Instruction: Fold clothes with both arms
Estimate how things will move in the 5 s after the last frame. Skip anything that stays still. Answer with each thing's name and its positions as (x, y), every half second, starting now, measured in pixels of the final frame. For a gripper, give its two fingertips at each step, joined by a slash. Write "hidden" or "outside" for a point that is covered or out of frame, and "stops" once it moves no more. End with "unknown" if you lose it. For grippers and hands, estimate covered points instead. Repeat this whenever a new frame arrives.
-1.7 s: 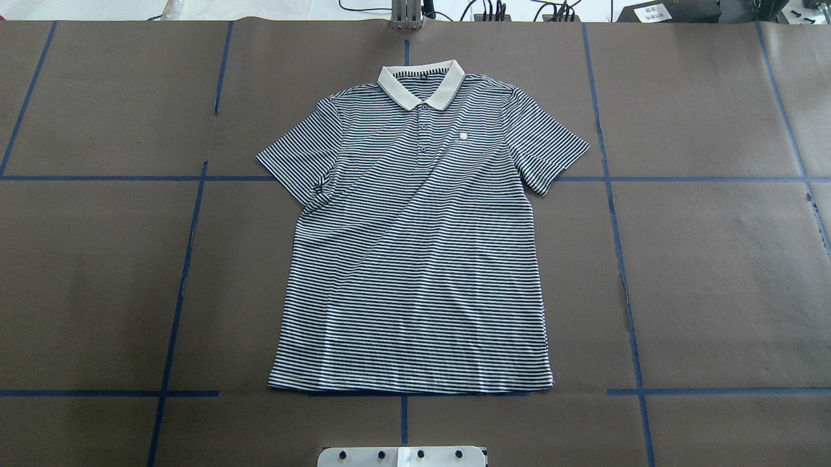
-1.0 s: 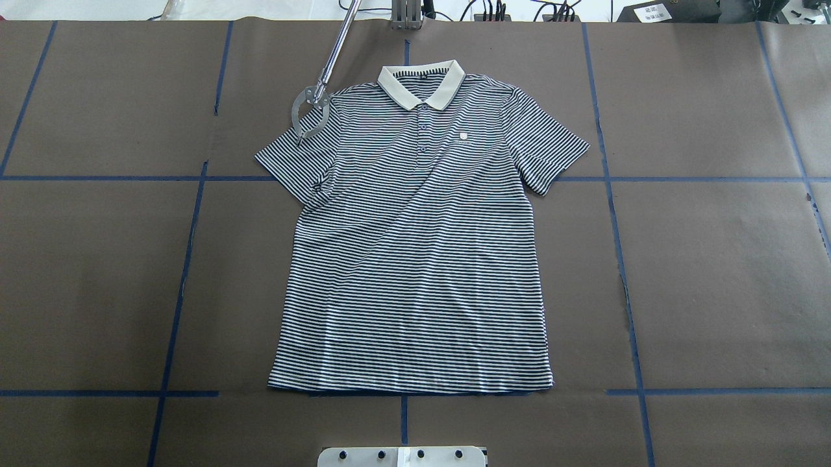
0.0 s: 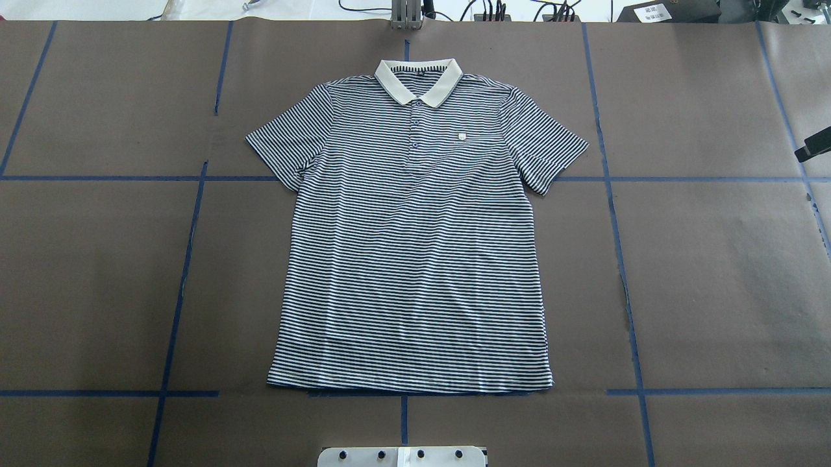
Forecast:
robot's left gripper: outside outside outside outside outside outside outside outside outside outside (88, 147)/(126, 147)
robot's right gripper: (797, 158)/outside (749, 152)/(795, 148) (615, 135)/(660, 140) (567, 117)/(607, 130) (561, 125)/(598, 137) (570, 134)/(594, 141) (580, 139)/(580, 140) (527, 136)/(527, 136) (465, 126)/(465, 126) (448, 107)/(452, 109) (429, 88)/(463, 106)

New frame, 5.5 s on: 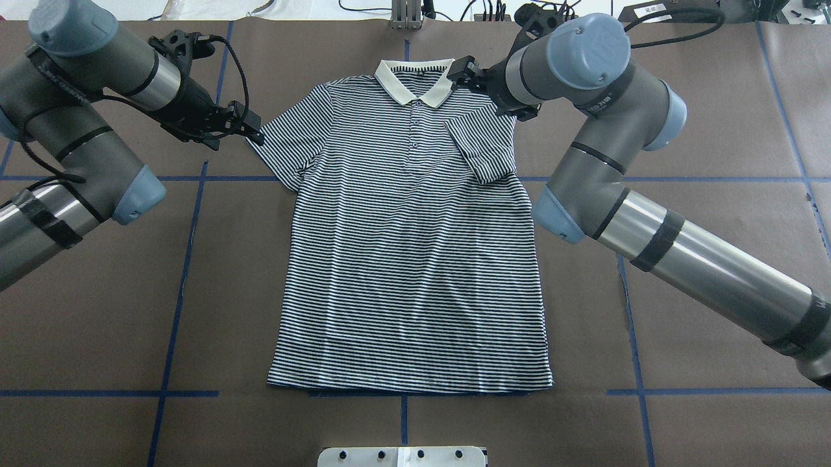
robot's left gripper: (219, 146)/(260, 142) (232, 128)/(269, 125) (242, 136)/(273, 135) (264, 132)/(272, 132) (310, 112)/(310, 112) (341, 103)/(342, 103) (354, 125)/(368, 122) (338, 163)/(374, 151) (315, 176)/(351, 164) (310, 179)/(347, 167) (309, 180)/(346, 168)
robot's right gripper: (455, 87)/(496, 110) (478, 94)/(519, 118) (476, 99)/(517, 123) (475, 100)/(515, 124) (474, 100)/(515, 123) (475, 100)/(516, 123) (475, 105)/(516, 129) (484, 188)/(527, 216) (498, 305)/(540, 333) (528, 359)/(568, 385) (534, 373)/(559, 390)

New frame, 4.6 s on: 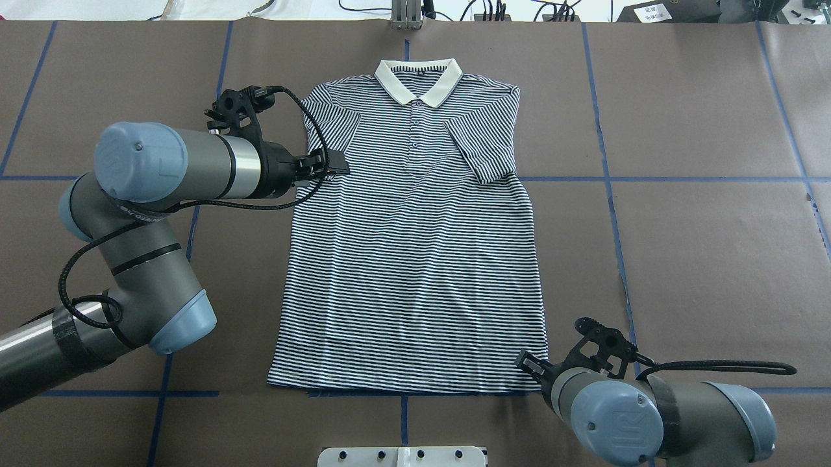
striped polo shirt: (412, 236) (412, 236) (412, 236) (412, 236) (412, 236) (412, 236) (412, 236) (412, 236) (414, 260) (414, 254) (412, 214)
robot's left gripper: (310, 179)/(347, 168) (309, 180)/(345, 169) (306, 182)/(343, 171) (310, 218)/(350, 205) (284, 329)/(321, 316) (266, 365)/(301, 353) (262, 379)/(293, 369) (281, 379)/(283, 379) (289, 416)/(291, 415) (304, 379)/(306, 378) (308, 223)/(309, 222)
robot's right gripper: (529, 363)/(568, 388) (534, 374)/(557, 390) (539, 380)/(540, 381) (536, 370)/(537, 371) (536, 372)/(537, 372) (538, 371)/(539, 372) (537, 372)/(538, 372) (537, 371)/(537, 372) (547, 397)/(548, 397) (539, 352)/(540, 352) (514, 217)/(515, 218)

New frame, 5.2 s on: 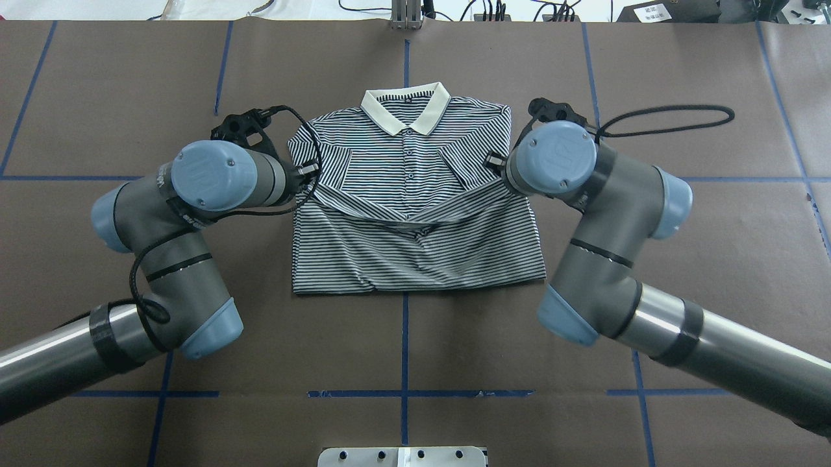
striped polo shirt: (412, 197) (409, 187) (407, 177) (406, 174) (406, 174) (406, 174) (406, 174) (406, 174) (406, 174) (405, 174) (413, 192)
robot's left gripper: (302, 188)/(304, 187) (292, 120)/(294, 120) (290, 116)/(291, 115) (281, 120)/(283, 119) (278, 117)/(285, 114) (276, 119)/(293, 111) stops
robot's right gripper: (513, 180)/(514, 181) (511, 108)/(511, 109) (502, 102)/(503, 102) (499, 105)/(501, 105) (486, 105)/(502, 113) (488, 98)/(507, 109) (509, 140)/(533, 154) (509, 188)/(534, 207) (519, 202)/(543, 220) (521, 217)/(532, 226) (522, 254)/(523, 255)

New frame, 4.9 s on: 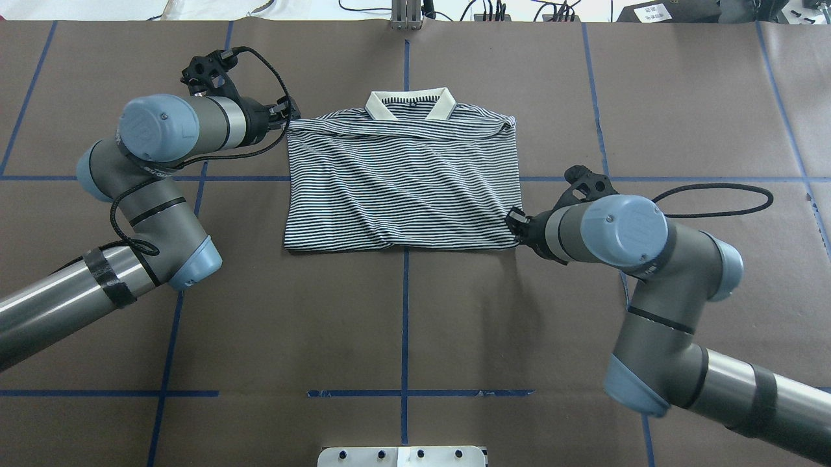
striped polo shirt: (404, 176) (441, 243) (455, 296) (460, 311) (460, 311) (460, 311) (460, 311) (460, 311) (452, 304) (419, 278) (397, 250)
robot's left gripper: (280, 123)/(298, 114) (281, 122)/(299, 113) (302, 141)/(319, 131) (301, 197)/(320, 184) (297, 259)/(322, 244) (313, 293)/(340, 280) (311, 297)/(337, 284) (310, 291)/(329, 282) (312, 267)/(313, 266) (289, 177)/(290, 177) (308, 110)/(309, 110)
robot's right gripper: (520, 239)/(521, 239) (542, 349)/(543, 350) (536, 420)/(543, 425) (539, 322)/(574, 351) (524, 253)/(563, 286) (515, 243)/(554, 276) (515, 242)/(554, 276) (515, 243)/(554, 276) (515, 244)/(554, 277) (514, 245)/(553, 278) (508, 243)/(547, 276)

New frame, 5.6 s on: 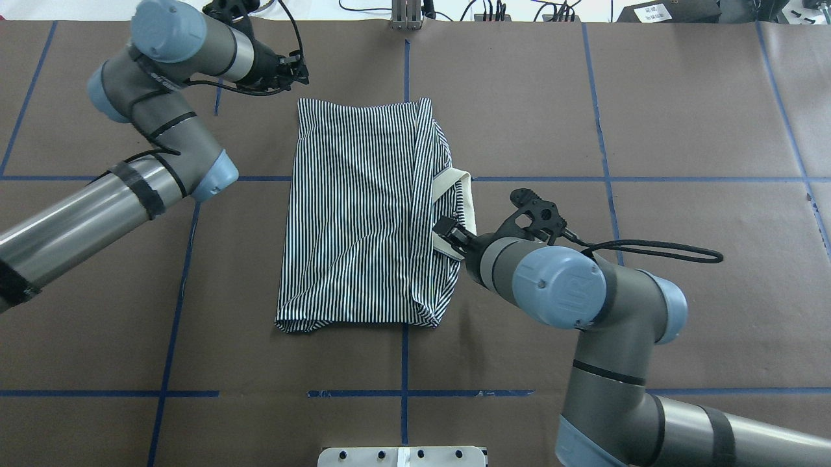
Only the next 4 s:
robot's left gripper: (292, 88)/(309, 82) (268, 90)/(284, 82) (263, 94)/(279, 87) (258, 99)/(274, 91) stops
robot's right gripper: (447, 233)/(486, 264) (411, 265)/(456, 284) (412, 307)/(461, 312) (416, 310)/(464, 312) (463, 302)/(512, 303) (457, 293)/(507, 293) (414, 271)/(463, 282) (411, 278)/(454, 301) (415, 285)/(456, 312)

